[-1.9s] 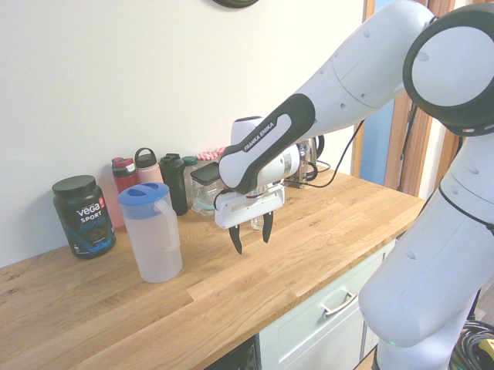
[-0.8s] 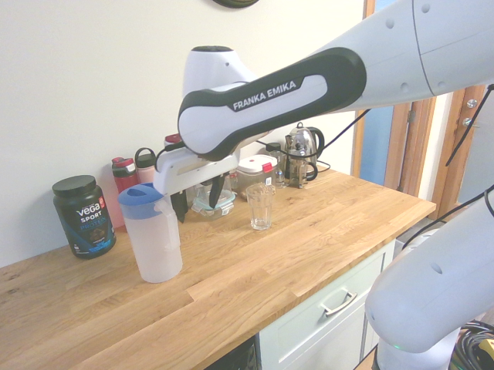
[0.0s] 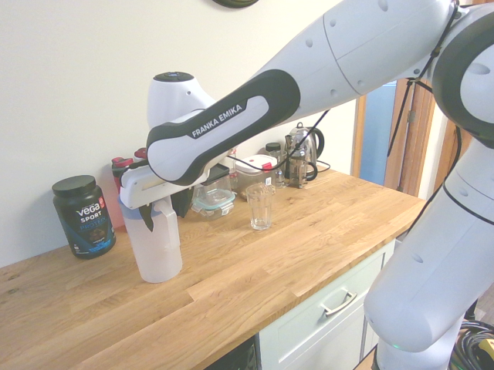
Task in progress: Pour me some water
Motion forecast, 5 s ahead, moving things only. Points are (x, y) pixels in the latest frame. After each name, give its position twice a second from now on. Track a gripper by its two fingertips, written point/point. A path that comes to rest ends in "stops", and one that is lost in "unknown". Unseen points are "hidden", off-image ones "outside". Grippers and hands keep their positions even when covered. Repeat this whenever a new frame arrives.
translucent pitcher with blue lid: (152, 232) (152, 229) (152, 227) (152, 226) (160, 207) (212, 175) (270, 153) (295, 155) (303, 169) (311, 184) (305, 187)
robot gripper: (151, 231)/(183, 217) (153, 227)/(180, 214) (156, 224)/(175, 215) (160, 221)/(170, 216) (172, 200)/(179, 197) (229, 162)/(235, 158) (292, 135)/(296, 133) (316, 136)/(317, 133) (320, 150)/(320, 146) (324, 163)/(323, 159) (317, 172)/(317, 168)

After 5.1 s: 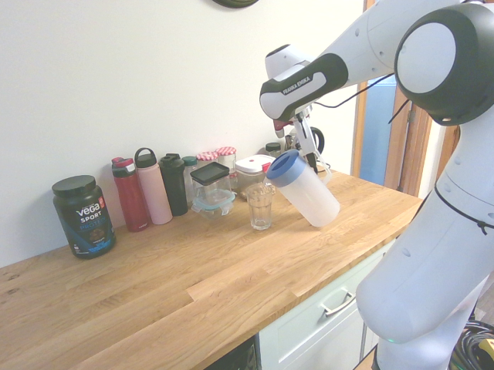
translucent pitcher with blue lid: (304, 187) (309, 174) (308, 179) (301, 181) (301, 180) (297, 166) (242, 183) (187, 206) (179, 217) (170, 228) (165, 233)
robot gripper: (316, 173)/(316, 169) (319, 157)/(318, 154) (313, 161)/(313, 158) (308, 163)/(307, 160) (308, 162)/(307, 159) (305, 144)/(306, 141) (259, 161)/(262, 157) (210, 185)/(216, 181) (197, 202)/(203, 198) (183, 219)/(189, 215) (176, 227)/(186, 220)

